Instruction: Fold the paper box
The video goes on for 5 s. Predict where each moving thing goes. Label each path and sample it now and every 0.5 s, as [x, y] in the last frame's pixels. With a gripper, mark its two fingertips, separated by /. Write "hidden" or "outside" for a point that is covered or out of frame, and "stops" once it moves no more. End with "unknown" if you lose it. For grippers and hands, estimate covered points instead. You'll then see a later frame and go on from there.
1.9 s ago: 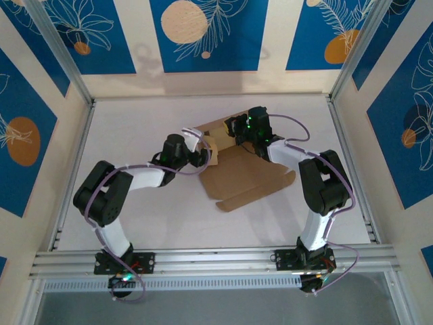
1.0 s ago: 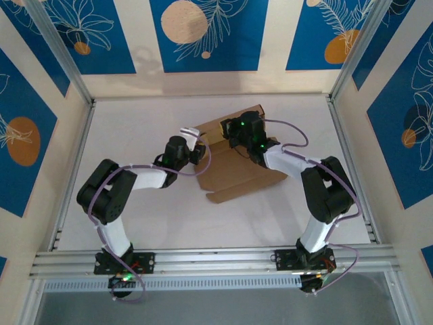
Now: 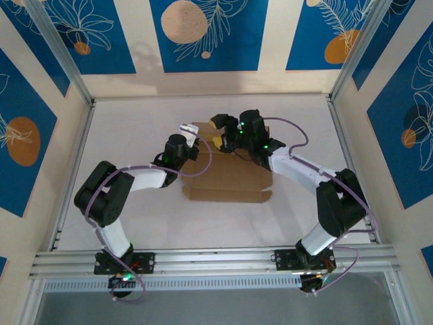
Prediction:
brown cardboard box: [228, 160] [221, 167] [216, 174] [213, 176] [207, 176] [206, 175] [210, 173] stops
robot's right gripper: [211, 122]/[214, 137] [237, 94]/[248, 102] [214, 133]/[225, 134] [203, 129]/[210, 129] [204, 134]/[209, 134] [202, 134]/[207, 134] [210, 126]/[216, 130] [201, 139]/[204, 141] [200, 140]/[203, 142] [202, 138]/[205, 140] [201, 135]/[204, 138]

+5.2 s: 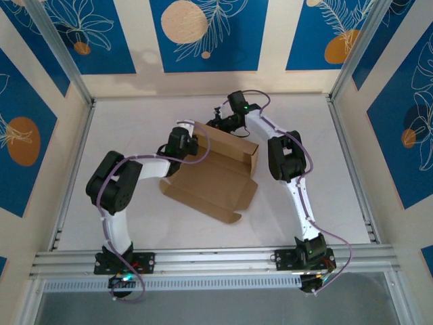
brown cardboard box: [212, 171] [212, 170] [211, 171] [212, 170] [217, 163] [225, 153] [198, 164] [200, 152] [200, 143] [197, 145] [196, 145]
robot's left gripper: [192, 136]/[193, 136] [191, 136]/[199, 138] [183, 132]/[197, 136] [158, 136]/[174, 136] [153, 141]/[169, 141] [147, 138]/[164, 137] [133, 143]/[153, 141] [120, 144]/[142, 142] [121, 143]/[143, 141] [123, 145]/[146, 143] [128, 150]/[151, 149]
robot's right gripper: [201, 135]/[204, 137] [210, 129]/[217, 134] [220, 112]/[231, 112] [213, 146]/[224, 138] [226, 131]/[233, 127] [241, 155]/[249, 157] [222, 146]/[234, 145] [224, 152]/[228, 149] [236, 158]/[240, 157] [233, 160]/[246, 157] [230, 156]/[238, 154]

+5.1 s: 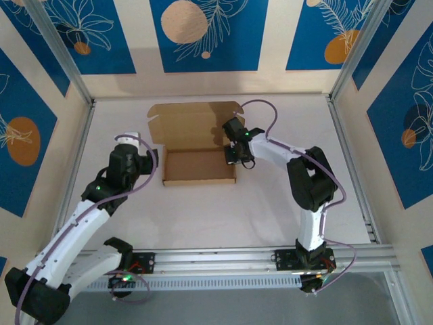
brown cardboard box: [196, 145] [194, 148] [194, 148] [195, 149] [195, 149] [195, 149] [189, 150] [186, 153] [190, 152] [193, 145] [195, 145]
robot's left gripper: [129, 151]/[151, 150] [129, 153]/[151, 153] [129, 153]/[152, 152] [135, 137]/[159, 141] [124, 129]/[147, 131] [137, 133]/[156, 137] [145, 135]/[151, 136] [149, 133]/[151, 134] [150, 133]/[152, 133] [153, 126]/[156, 126] [158, 128]/[160, 128]
robot's right gripper: [231, 159]/[239, 158] [234, 158]/[236, 157] [232, 160]/[239, 157] [238, 132]/[252, 126] [229, 126]/[238, 115] [224, 127]/[231, 117] [223, 127]/[225, 125] [222, 132]/[223, 131] [223, 132]/[224, 131] [225, 123]/[226, 123] [227, 125]/[228, 125]

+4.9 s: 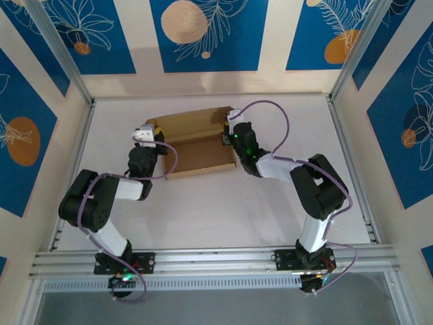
brown cardboard box: [196, 144] [195, 147] [196, 148] [199, 149] [202, 147] [204, 146] [202, 147] [197, 150] [199, 153] [202, 153] [202, 154]
robot's left gripper: [157, 128]/[159, 128] [159, 131]/[162, 131] [159, 132]/[163, 132] [163, 139]/[166, 140] [165, 142]/[169, 142] [167, 142]/[171, 143] [164, 142]/[177, 146] [161, 149]/[176, 153] [170, 168]/[183, 172] [174, 170]/[186, 177] [172, 154]/[184, 155]
robot's right gripper: [227, 123]/[228, 123] [229, 128]/[229, 128] [228, 130]/[229, 130] [224, 148]/[233, 148] [227, 153]/[241, 151] [230, 105]/[236, 105] [211, 135]/[218, 135] [210, 136]/[218, 136] [207, 137]/[216, 137] [206, 140]/[216, 139] [206, 146]/[216, 145]

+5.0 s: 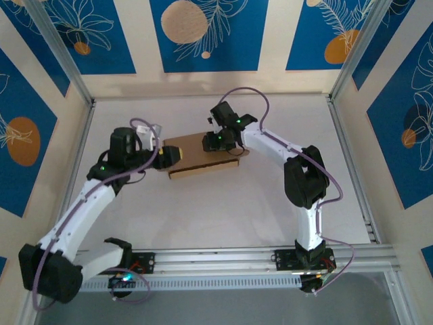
robot's left gripper: [170, 152]/[181, 152] [158, 159]/[171, 153] [155, 156]/[167, 151] [158, 159]/[169, 154] [160, 159]/[169, 155] [163, 157]/[168, 154] [164, 156]/[168, 154] [165, 155]/[167, 154] [165, 155]/[167, 154] [165, 155]/[167, 154] [161, 159]/[168, 154]
robot's right gripper: [206, 148]/[216, 147] [207, 154]/[217, 153] [230, 144]/[240, 145] [228, 149]/[237, 150] [227, 152]/[235, 153] [227, 153]/[231, 153] [227, 153]/[231, 153] [228, 152]/[238, 156] [225, 152]/[235, 158] [219, 151]/[227, 161] [221, 150]/[225, 158]

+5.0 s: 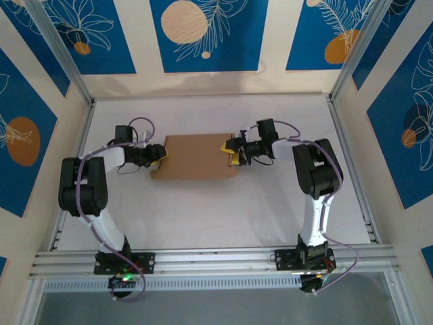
brown cardboard box: [198, 157] [204, 157] [203, 155] [201, 153] [199, 153] [204, 165] [205, 187] [211, 187] stops
robot's left gripper: [162, 159]/[168, 154] [176, 145]/[190, 159] [194, 161]/[197, 181] [195, 158]/[195, 168] [190, 159]/[191, 168] [191, 164]/[192, 176] [202, 184]/[202, 193] [209, 182]/[209, 190] stops
robot's right gripper: [221, 150]/[225, 158] [226, 152]/[230, 161] [227, 152]/[230, 162] [229, 149]/[231, 159] [230, 148]/[234, 162] [248, 141]/[259, 147] [250, 161]/[260, 155] [247, 174]/[258, 165] [254, 173]/[260, 167] [256, 173]/[259, 171] [259, 174]/[261, 172]

